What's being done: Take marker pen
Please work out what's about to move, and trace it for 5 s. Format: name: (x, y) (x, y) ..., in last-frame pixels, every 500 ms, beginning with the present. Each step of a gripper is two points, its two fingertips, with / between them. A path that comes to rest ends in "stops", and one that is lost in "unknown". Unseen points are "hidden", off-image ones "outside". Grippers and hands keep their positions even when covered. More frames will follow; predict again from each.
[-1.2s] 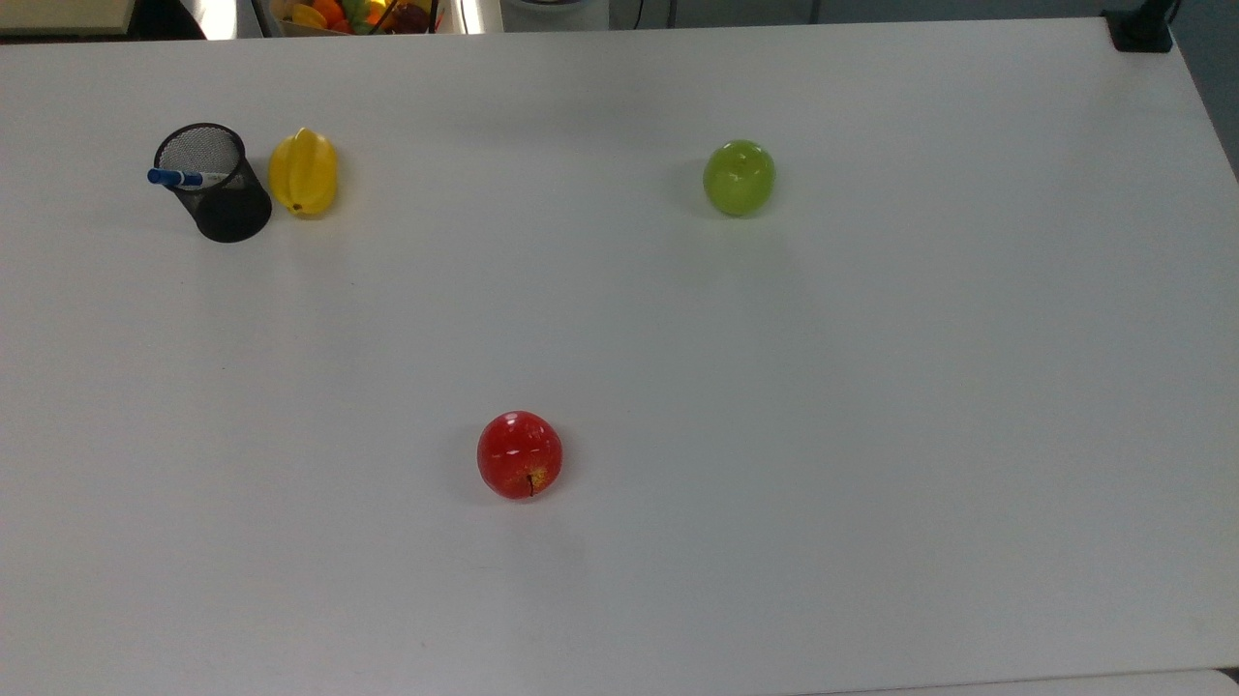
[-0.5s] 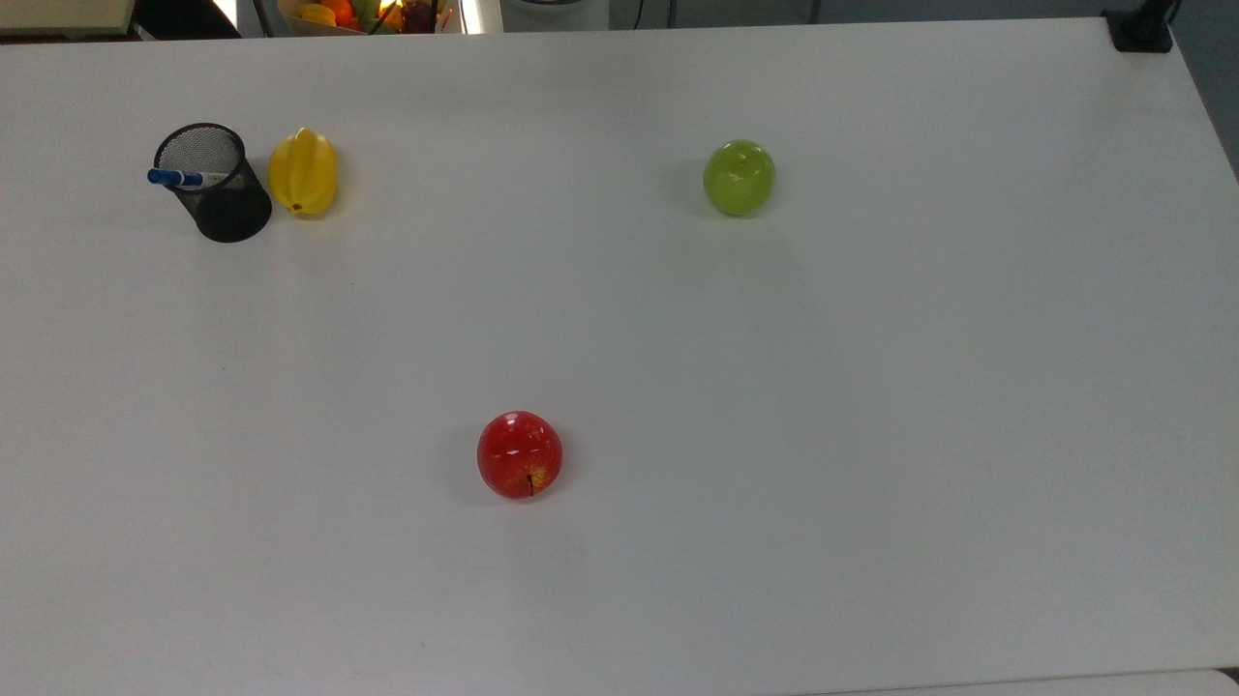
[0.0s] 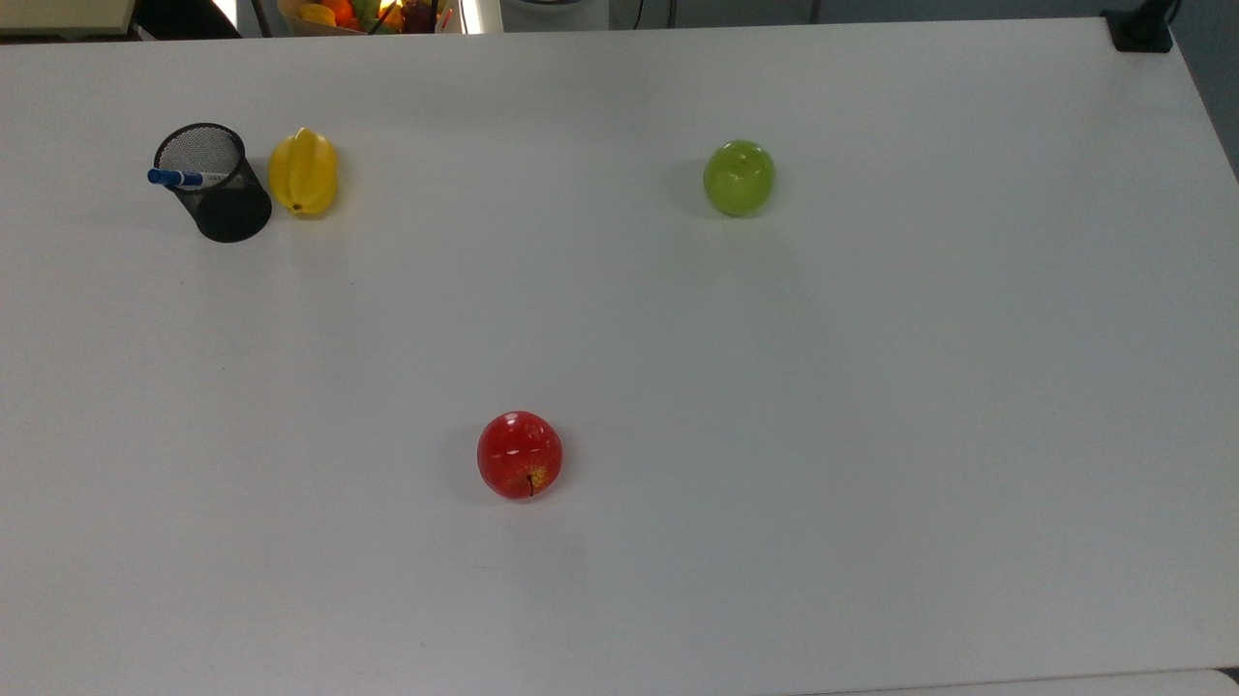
blue and white marker pen: (199, 182) (199, 182) (199, 182) (199, 182) (199, 182) (199, 182) (199, 182) (202, 184) (185, 179) (194, 142) (295, 90)
gripper: outside outside outside/(391, 8) outside/(299, 0) (116, 52)/(191, 84) (132, 156)/(183, 183) (151, 179)/(187, 199) (163, 189)/(177, 196) (114, 170)/(129, 177) (123, 147)/(140, 153) (258, 87)/(277, 89)

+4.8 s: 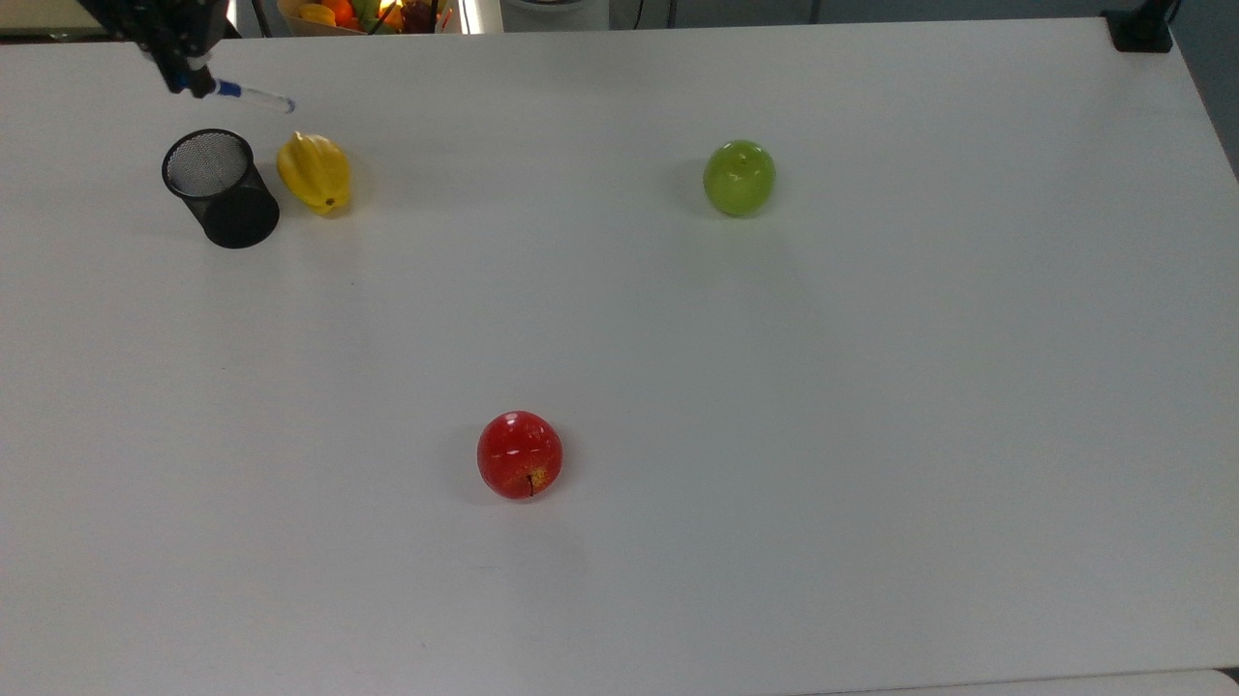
blue and white marker pen: (238, 91) (402, 87) (471, 106) (509, 133) hidden (532, 191) stops
gripper: (190, 90)/(208, 93) (368, 100)/(388, 100) (460, 128)/(479, 128) (506, 170)/(524, 168) (523, 186)/(539, 183) (531, 213)/(552, 211) (510, 212)/(566, 209) (417, 132)/(513, 139) (345, 39)/(445, 53) (323, 15)/(421, 26) (326, 13)/(423, 23)

